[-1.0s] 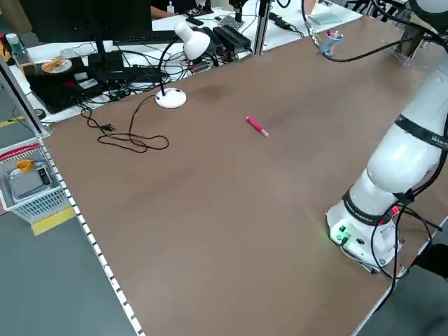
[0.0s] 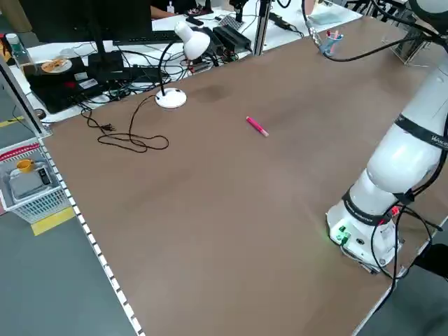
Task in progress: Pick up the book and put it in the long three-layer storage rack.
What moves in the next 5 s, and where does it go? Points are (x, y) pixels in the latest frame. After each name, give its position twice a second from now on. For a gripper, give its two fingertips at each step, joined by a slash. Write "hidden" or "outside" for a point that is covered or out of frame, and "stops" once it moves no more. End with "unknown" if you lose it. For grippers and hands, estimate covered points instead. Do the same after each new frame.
black robot gripper: (239, 21)/(262, 16) (239, 21)/(262, 16) (239, 21)/(262, 16) (238, 21)/(261, 16) (238, 20)/(261, 16) (238, 20)/(260, 15) (237, 20)/(260, 15) (237, 20)/(260, 14) (237, 18)/(260, 12) (237, 14)/(260, 8) (237, 10)/(260, 4)

